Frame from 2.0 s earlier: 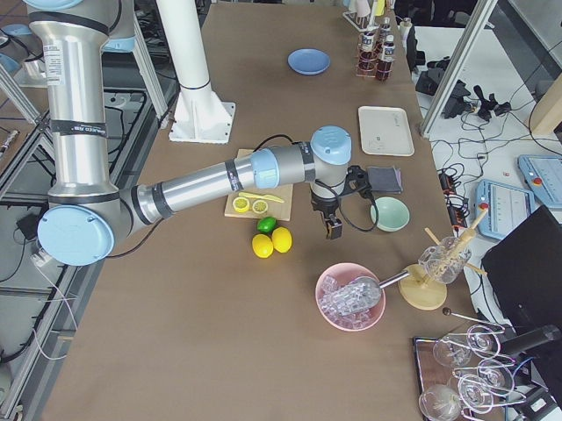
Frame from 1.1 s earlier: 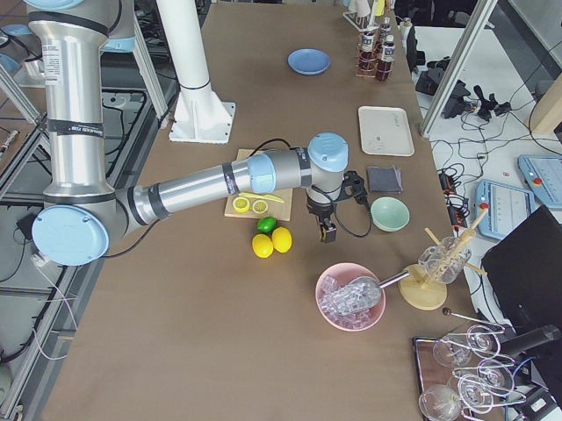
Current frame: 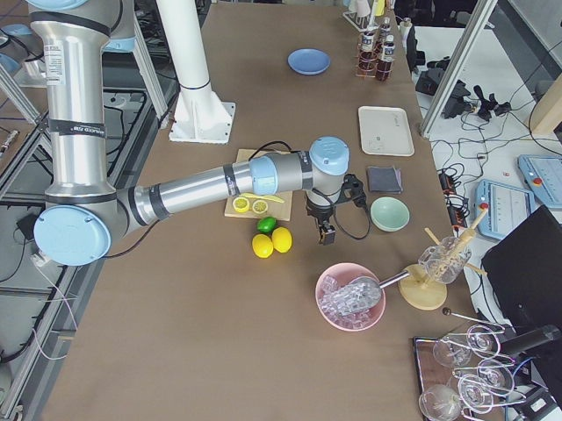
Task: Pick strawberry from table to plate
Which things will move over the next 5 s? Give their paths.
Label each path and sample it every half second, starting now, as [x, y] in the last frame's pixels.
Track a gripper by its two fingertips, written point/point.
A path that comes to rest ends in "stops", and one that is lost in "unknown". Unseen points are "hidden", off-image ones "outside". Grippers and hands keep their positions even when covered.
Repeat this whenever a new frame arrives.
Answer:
blue plate: [308, 61] [308, 61] [308, 61] [308, 61] [308, 61] [309, 60] [310, 59] [311, 60] [312, 71] [310, 89] [307, 102]
right gripper: [326, 244]/[322, 239] [325, 243]/[321, 239] [323, 243]/[319, 239] [321, 242]/[317, 239] [319, 242]/[315, 239] [321, 233]/[318, 230] [324, 223]/[321, 220] [327, 213]/[324, 210] [329, 199]/[326, 196] [324, 199]/[321, 195] [321, 198]/[318, 194]
left gripper: outside outside outside outside [311, 51]/[311, 48] [310, 49]/[310, 47] [310, 48]/[310, 45] [309, 49]/[309, 46] [307, 59]/[307, 56] [304, 75]/[304, 73] [300, 88]/[300, 85]

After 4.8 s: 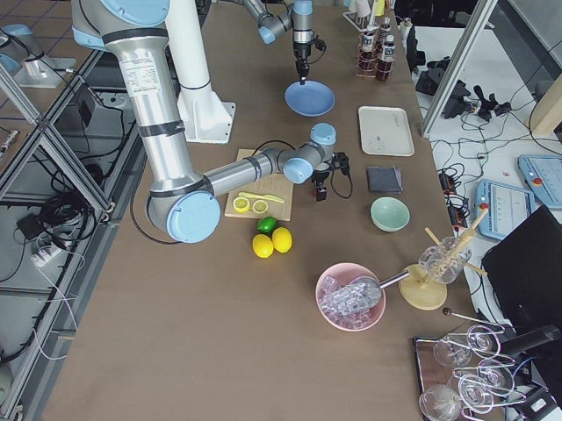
blue plate: [309, 98] [304, 106] [301, 111] stops
red strawberry: [317, 191] [317, 191] [317, 191] hidden hidden hidden hidden [301, 112] stops
right gripper: [321, 201]/[318, 196] [321, 195]/[318, 192] [318, 183]/[316, 180] [311, 158]/[309, 155] [305, 133]/[303, 130] [300, 116]/[299, 114] [300, 114]/[300, 111] [301, 115]/[300, 111] [312, 119]/[311, 115] [333, 153]/[331, 149] [358, 206]/[355, 202]
left gripper: [302, 84]/[302, 82] [298, 91]/[298, 88] [298, 90]/[298, 87] [305, 76]/[305, 73] [313, 62]/[313, 59] [318, 50]/[318, 48] [319, 46]/[319, 44] [318, 45]/[318, 42] [320, 39]/[320, 37] outside outside

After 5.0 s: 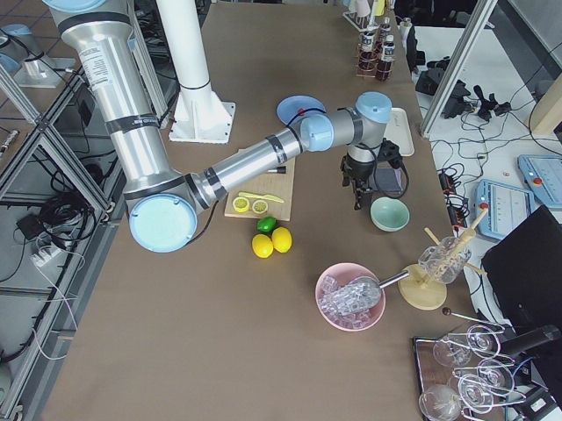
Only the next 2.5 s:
right gripper: [359, 210]/[357, 205] [368, 268]/[363, 263] [368, 283]/[363, 279] [368, 295]/[362, 290] stops

